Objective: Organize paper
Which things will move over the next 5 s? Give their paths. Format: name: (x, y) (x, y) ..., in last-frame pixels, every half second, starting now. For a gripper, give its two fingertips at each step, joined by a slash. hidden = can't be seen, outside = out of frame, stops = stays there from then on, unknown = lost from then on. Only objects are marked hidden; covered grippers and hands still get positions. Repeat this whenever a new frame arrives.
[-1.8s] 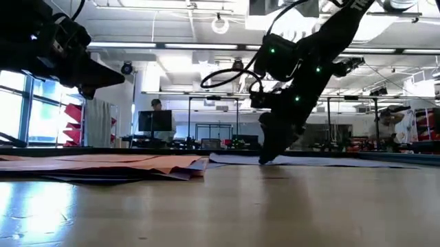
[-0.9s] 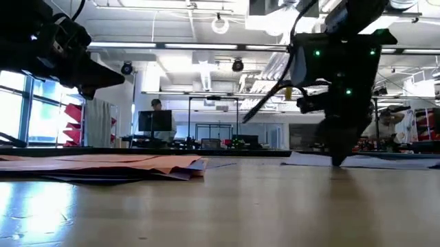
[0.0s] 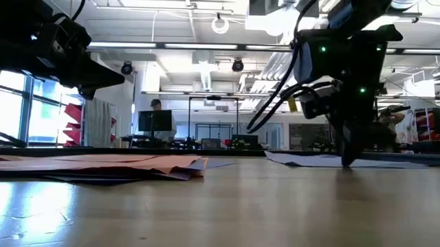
blue paper stack: (340, 161) (344, 160) (353, 160) (328, 161) (310, 162) (298, 162) (287, 162) (283, 162) stops
dark blue paper sheet: (107, 169) (107, 169) (107, 169) (107, 169) (107, 169) (107, 169) (107, 169) (109, 170) (113, 170) (119, 170) (110, 170)
mixed colored paper pile: (103, 170) (103, 170) (103, 170) (103, 170) (103, 170) (103, 170) (103, 170) (106, 170) (110, 171) (117, 171) (108, 171)
left gripper: (124, 80)/(124, 78) (124, 80)/(124, 78) (124, 80)/(124, 78) (124, 81)/(124, 78) (123, 82)/(123, 79) (136, 80)/(135, 77) (174, 120)/(175, 117) (201, 153)/(203, 150) (217, 163)/(220, 161) (226, 165)/(229, 163) (210, 163)/(214, 160)
right gripper: (344, 166)/(347, 166) (361, 160)/(365, 160) (386, 166)/(390, 166) (362, 166)/(365, 166) (379, 163)/(383, 163) (386, 165)/(390, 165) (367, 162)/(371, 162) (363, 161)/(367, 161) (372, 165)/(376, 165) (362, 166)/(366, 167) (342, 156)/(345, 157)

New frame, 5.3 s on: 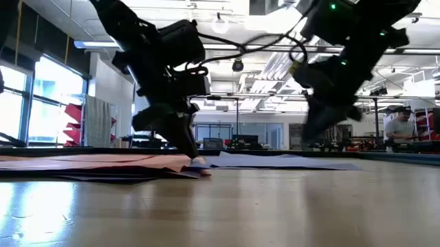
blue paper stack: (276, 162) (280, 163) (303, 164) (311, 165) (310, 164) (306, 164) (303, 164) (301, 164) stops
orange paper sheet: (105, 163) (105, 163) (79, 164) stops
dark blue paper sheet: (102, 170) (102, 170) (78, 171) stops
mixed colored paper pile: (100, 171) (102, 169) (79, 171) stops
left gripper: (194, 158)/(198, 156) (184, 161)/(187, 160) (169, 163)/(173, 160) (185, 155)/(188, 153) (204, 153)/(206, 151) (212, 158)/(214, 157) (216, 161)/(219, 160) (207, 160)/(210, 159) (205, 159)/(208, 158) stops
right gripper: (303, 141)/(307, 143) (301, 167)/(305, 168) (324, 163)/(328, 164) (329, 145)/(332, 146) (322, 141)/(325, 141) (315, 151)/(318, 152) (309, 157)/(313, 157) (306, 152)/(310, 153) (306, 153)/(310, 154) (297, 156)/(300, 156) (291, 139)/(295, 140)

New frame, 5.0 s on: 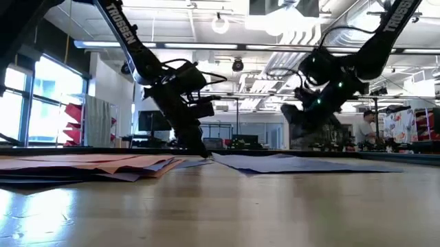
blue paper stack: (298, 164) (298, 164) (300, 162) (305, 161) (315, 161) (324, 161) (333, 161) stops
left gripper: (204, 158)/(207, 156) (196, 119)/(198, 117) (170, 118)/(172, 116) (146, 115)/(148, 113) (138, 110)/(141, 107) (142, 106)/(144, 103) (138, 106)/(141, 103) (119, 119)/(122, 116) (100, 131)/(104, 129) (87, 145)/(92, 143) (75, 160)/(81, 157)
right gripper: (291, 139)/(295, 140) (273, 149)/(276, 151) (282, 155)/(285, 157) (291, 160)/(294, 161) (299, 161)/(303, 162) (305, 156)/(308, 157) (289, 135)/(293, 139) (219, 126)/(229, 141) (150, 116)/(165, 144) (126, 123)/(144, 154) (114, 133)/(133, 166)

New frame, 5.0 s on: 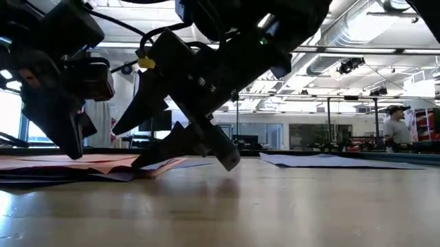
orange paper sheet: (77, 163) (93, 160) (109, 156) (127, 143) (149, 92) (170, 40) (154, 48) (137, 57) (101, 118) (107, 146) (104, 151)
dark blue paper sheet: (76, 171) (84, 170) (93, 170) (100, 169) stops
mixed colored paper pile: (77, 172) (85, 173) (93, 173) (100, 174) stops
left gripper: (75, 160)/(81, 157) (85, 157)/(91, 155) (95, 154)/(102, 153) (103, 152)/(110, 151) outside outside outside outside outside outside outside
right gripper: (114, 133)/(133, 166) (124, 138)/(137, 161) (134, 142)/(141, 155) (142, 145)/(144, 151) outside outside outside (110, 0)/(113, 0) (74, 76)/(77, 78) (113, 117)/(116, 120) (126, 126)/(135, 127)

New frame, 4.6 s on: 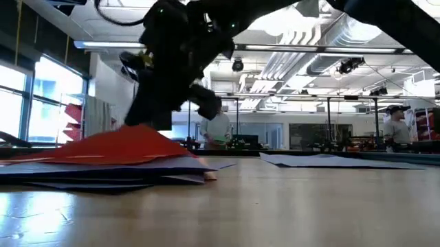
orange paper sheet: (110, 149) (102, 152) (94, 155) (88, 158) stops
dark blue paper sheet: (100, 167) (100, 167) (100, 167) (100, 167) (100, 167) (116, 168) (127, 169) stops
mixed colored paper pile: (100, 174) (100, 174) (100, 174) (100, 174) (100, 174) (106, 174) (110, 174) stops
left gripper: outside outside outside outside outside (98, 29)/(100, 25) (97, 33)/(99, 30) (97, 29)/(100, 25) (97, 17)/(101, 13) stops
right gripper: (125, 123)/(129, 126) (126, 126)/(137, 127) (128, 130)/(146, 129) (138, 138)/(164, 136) (184, 164)/(220, 162) (259, 170)/(286, 173) (324, 135)/(337, 147) (334, 75)/(341, 91) (300, 96)/(302, 120) (252, 121)/(275, 161) (234, 142)/(246, 170)

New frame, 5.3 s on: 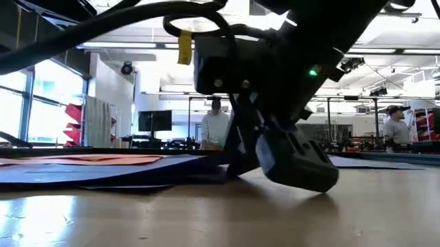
dark blue paper sheet: (124, 169) (133, 111) (184, 56) (233, 57) (256, 87) (313, 125) (289, 116) (310, 134) (323, 133) (325, 129) (329, 131)
left gripper: (95, 18)/(98, 14) (95, 18)/(98, 14) outside (100, 8)/(103, 4) (93, 5)/(96, 1) outside outside outside outside outside outside
right gripper: (223, 154)/(228, 176) (227, 148)/(230, 158) outside outside (272, 40)/(277, 42) (319, 86)/(324, 88) (310, 85)/(315, 87) (340, 108)/(345, 110) (361, 110)/(366, 112) (361, 109)/(366, 112) (348, 110)/(353, 113)

